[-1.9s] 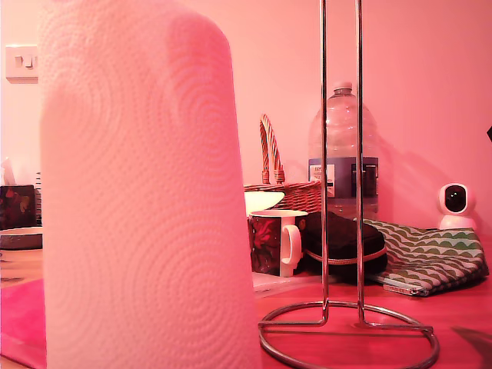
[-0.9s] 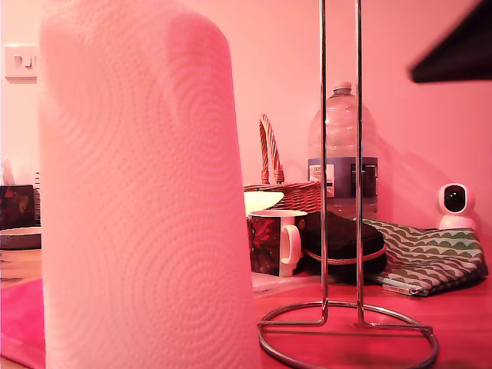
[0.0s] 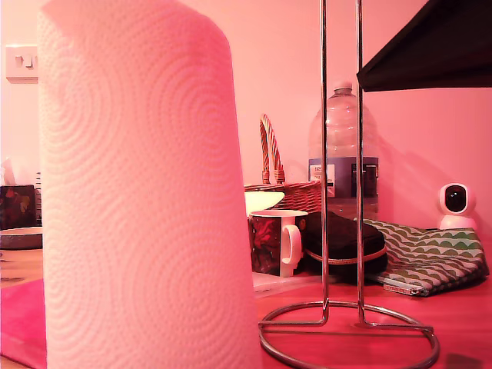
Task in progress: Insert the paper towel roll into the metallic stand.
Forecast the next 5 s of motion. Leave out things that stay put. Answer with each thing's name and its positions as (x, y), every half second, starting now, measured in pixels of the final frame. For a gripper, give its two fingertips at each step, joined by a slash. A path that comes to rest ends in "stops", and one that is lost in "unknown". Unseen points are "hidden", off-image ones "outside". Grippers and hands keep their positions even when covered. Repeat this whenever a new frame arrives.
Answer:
white paper towel roll: (143, 192) (143, 192) (143, 192) (139, 192) (126, 175) (128, 150) (136, 132) (155, 117) (164, 94) (174, 64) (184, 23)
left gripper: outside outside (90, 20)/(127, 12) (100, 45)/(118, 38) (82, 14)/(96, 9) outside outside outside outside outside outside
right gripper: (361, 86)/(358, 78) (361, 85)/(358, 77) (361, 85)/(358, 77) (361, 86)/(358, 77) (383, 114)/(393, 116) (383, 165)/(388, 164) (383, 206)/(381, 201) (385, 233)/(382, 228) (370, 265)/(367, 258) (354, 283)/(351, 276) (335, 280)/(332, 274)

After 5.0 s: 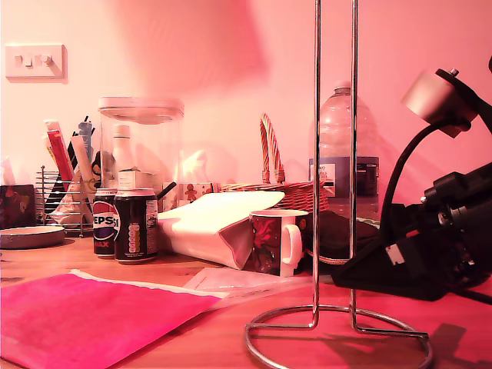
white paper towel roll: (184, 23) hidden hidden (251, 2) hidden hidden hidden hidden hidden (292, 8) (288, 8)
metal wire stand: (336, 202) (313, 201) (299, 200) (302, 197) (294, 200) (290, 202) (292, 201) (299, 199) (299, 199) (299, 199) (296, 196)
right gripper: (335, 280)/(332, 274) (312, 280)/(309, 273) (298, 280)/(295, 273) (298, 277)/(295, 271) (293, 282)/(290, 275) (290, 285)/(286, 278) (292, 284)/(288, 276) (298, 281)/(294, 272) (298, 281)/(294, 272) (298, 281)/(294, 272) (296, 289)/(293, 281)

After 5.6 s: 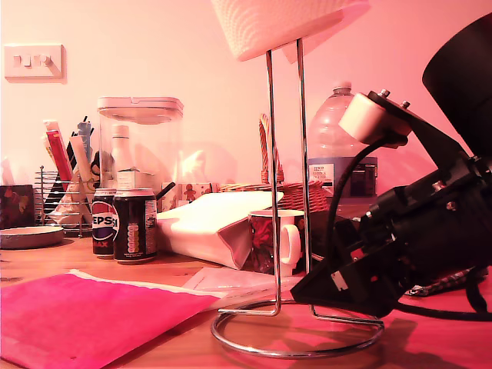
white paper towel roll: (282, 9) (282, 9) (283, 9) (288, 10) (300, 15) (309, 18) (311, 21) stops
metal wire stand: (292, 192) (293, 192) (295, 192) (300, 191) (306, 189) (311, 188) stops
right gripper: (294, 298)/(291, 291) (301, 264)/(303, 267) (317, 230)/(317, 231) (338, 173)/(332, 167) (367, 79)/(374, 86) (386, 23)/(398, 38) (397, 8)/(408, 22) (399, 8)/(409, 23) outside outside outside

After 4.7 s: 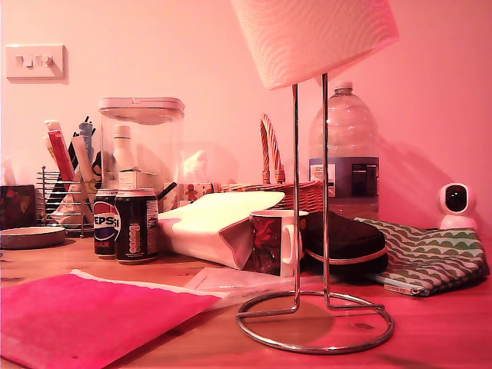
white paper towel roll: (313, 23) (313, 23) (313, 23) (313, 23) (313, 23) (313, 23) (313, 23) (304, 30) (283, 46) (262, 63) (253, 69)
metal wire stand: (312, 188) (312, 188) (312, 188) (312, 188) (312, 188) (312, 188) (312, 188) (303, 190) (279, 193) (256, 196) (246, 196)
pink padded envelope: (91, 316) (91, 316) (91, 316) (91, 316) (91, 316) (91, 316) (91, 316) (89, 315) (86, 314) (82, 313) (81, 311)
right gripper: outside outside (416, 31)/(444, 46) (389, 107)/(421, 120) (364, 158)/(384, 164) (340, 185)/(348, 187) (323, 201)/(327, 201) (302, 205)/(306, 203) (278, 203)/(281, 201) (253, 202)/(257, 198) (252, 208)/(254, 203)

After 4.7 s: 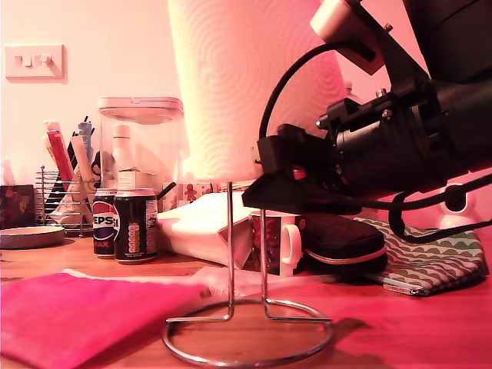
white paper towel roll: (254, 69) (253, 69) (252, 69) (251, 69) (251, 69) (251, 69) (251, 69) (253, 71) (259, 105) (258, 200) (258, 200)
right gripper: (244, 201)/(247, 197) (258, 213)/(258, 208) (272, 224)/(270, 219) (279, 195)/(277, 189) (292, 138)/(290, 132) (344, 82)/(342, 77) (399, 31)/(396, 27) (449, 8)/(447, 4) (447, 1)/(444, 0) (451, 2)/(448, 1) (475, 9)/(472, 4)

